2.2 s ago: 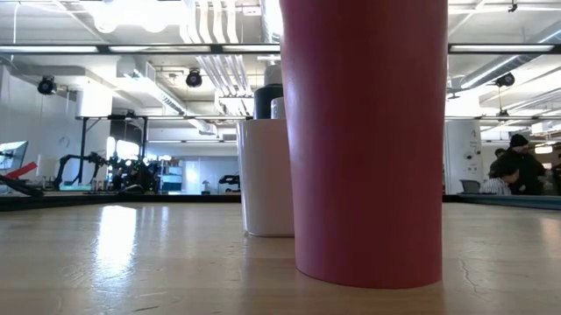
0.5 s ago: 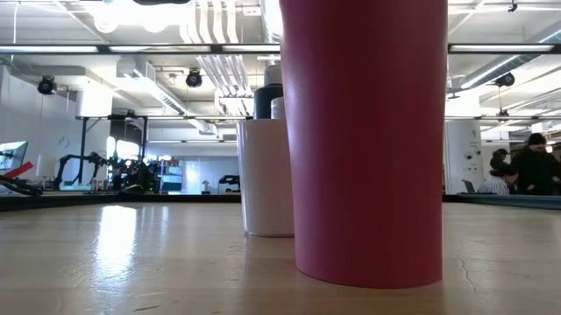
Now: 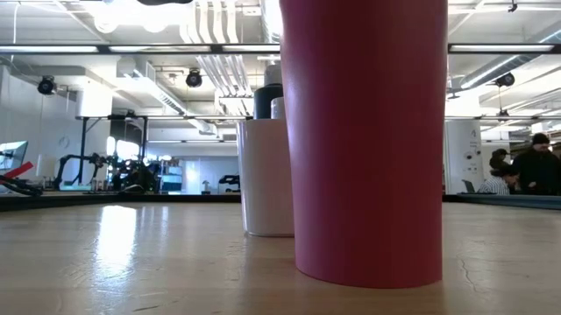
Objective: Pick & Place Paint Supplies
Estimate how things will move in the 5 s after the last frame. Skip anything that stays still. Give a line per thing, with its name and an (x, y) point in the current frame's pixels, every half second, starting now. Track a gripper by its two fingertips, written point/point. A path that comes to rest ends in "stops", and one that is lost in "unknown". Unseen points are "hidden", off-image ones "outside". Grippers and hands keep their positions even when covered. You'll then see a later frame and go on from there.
purple paint bottle: hidden hidden hidden hidden hidden hidden hidden hidden hidden (258, 5) (262, 32)
robot's left gripper: outside outside outside outside outside outside outside outside outside outside (270, 8)/outside
robot's right gripper: outside outside outside outside outside outside outside outside (410, 5)/(418, 21) (420, 16)/(422, 49) (429, 35)/(429, 68)

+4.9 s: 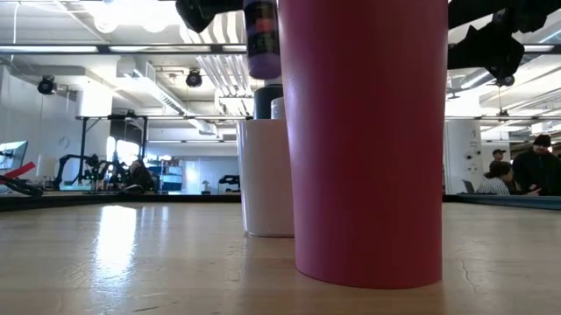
purple paint bottle: (261, 26) (264, 57) (258, 91) (258, 116) (261, 149) (264, 169) stops
robot's left gripper: (267, 1)/outside (273, 30)/(275, 19) (263, 53)/(265, 44) (261, 72)/(262, 64) (273, 111)/(275, 106) (275, 125)/(275, 122) (270, 75)/(269, 59) (201, 38)/(195, 27) (157, 94)/(156, 93) (148, 105)/(148, 105) (151, 118)/(151, 118)
robot's right gripper: (429, 34)/(430, 67) (429, 36)/(429, 68) (429, 39)/(429, 65) (428, 37)/(429, 64) (428, 34)/(428, 66) (428, 33)/(428, 67) (429, 31)/(428, 67) (418, 21)/(416, 32) (410, 73)/(410, 73) (431, 59)/(431, 59) (430, 67)/(430, 67)

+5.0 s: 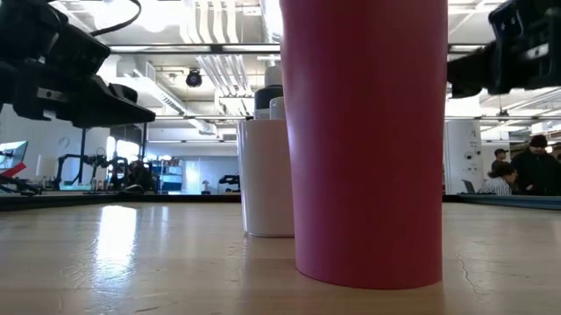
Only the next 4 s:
robot's left gripper: (151, 118)/(151, 118) (153, 119)/(152, 119) (138, 143)/(137, 143) (133, 98)/(133, 97) (132, 77)/(132, 77) stops
robot's right gripper: (430, 67)/(430, 67) (425, 128)/(425, 128) (426, 131)/(426, 131) (426, 125)/(426, 125) (426, 104)/(426, 104) stops

